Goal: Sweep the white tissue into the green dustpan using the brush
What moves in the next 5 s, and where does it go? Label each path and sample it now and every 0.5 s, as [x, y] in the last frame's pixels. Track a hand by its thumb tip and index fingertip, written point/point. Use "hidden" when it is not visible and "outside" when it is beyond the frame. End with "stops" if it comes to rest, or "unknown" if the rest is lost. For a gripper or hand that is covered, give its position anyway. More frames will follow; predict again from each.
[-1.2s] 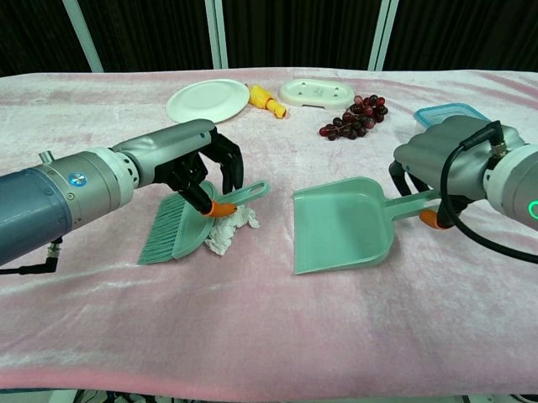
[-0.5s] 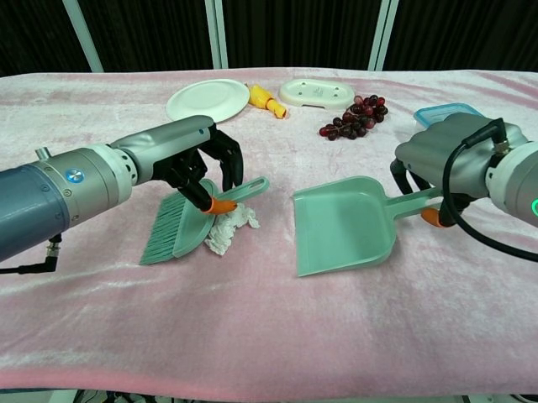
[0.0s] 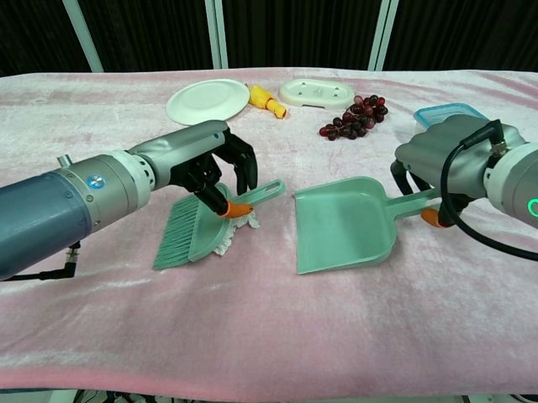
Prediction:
green hand brush: [208, 223] [273, 214] [330, 189] [291, 172] [277, 195] [318, 205] [388, 187] [398, 165] [370, 135] [354, 121] [361, 153]
green dustpan: [355, 222] [359, 214] [367, 206] [375, 212] [377, 214] [379, 214] [383, 211] [385, 213] [387, 213] [389, 215] [391, 216]
crumpled white tissue: [223, 237] hidden [289, 235] [278, 236] [282, 236] [287, 237] hidden [375, 222] [352, 202] [337, 193] [347, 206]
small crumpled white tissue: [244, 216] hidden hidden [283, 204] [283, 204] hidden [345, 203] [361, 201] [364, 200] stops
left robot hand: [252, 208]/[242, 195] [321, 195]/[307, 182] [379, 164]/[361, 153] [336, 143]/[319, 133] [321, 170]/[306, 160] [364, 179]/[347, 169] [436, 158]/[415, 148] [444, 131]/[422, 122] [412, 98]/[391, 91] [393, 82]/[374, 75] [403, 120]/[384, 111]
right robot hand: [421, 214]/[409, 196] [424, 202]/[412, 186] [433, 195]/[421, 178] [441, 201]/[429, 184] [443, 204]/[430, 187] [444, 204]/[432, 188] [450, 201]/[437, 185] [452, 206]/[439, 189] [455, 208]/[442, 190] [457, 211]/[444, 193] [458, 211]/[446, 194]

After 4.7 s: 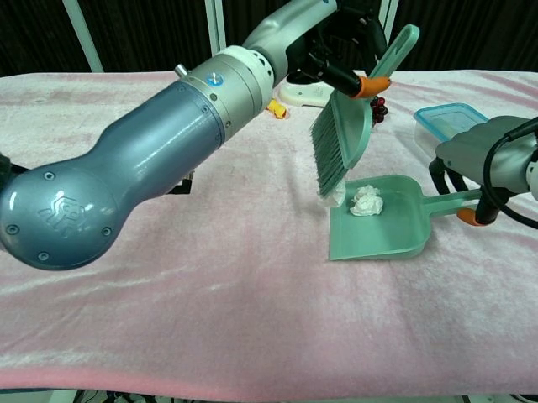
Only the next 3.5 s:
green hand brush: [351, 120] [367, 175] [353, 128] [221, 147] [108, 173] [111, 196] [112, 201] [112, 201]
green dustpan: [390, 217] [391, 216] [393, 217] [393, 218] [391, 222] [393, 225] [406, 247] [409, 252]
crumpled white tissue: [333, 192] [356, 215] [355, 217] [353, 218] [352, 220] [353, 223] [358, 252] [355, 257]
small crumpled white tissue: [367, 201] [368, 200] [370, 200] [370, 201] [368, 204] [370, 207] [377, 233] [377, 239]
left robot hand: [390, 81]/[371, 75] [411, 146]/[393, 135] [395, 96]/[377, 86] [262, 137]/[255, 121] [151, 171]/[148, 151] [140, 173]/[146, 143] [124, 168]/[133, 134] [100, 167]/[113, 128]
right robot hand: [457, 213]/[445, 195] [459, 210]/[446, 193] [461, 213]/[449, 195] [461, 216]/[449, 198] [460, 221]/[448, 203] [461, 224]/[449, 206] [474, 233]/[456, 211] [496, 228]/[466, 193]

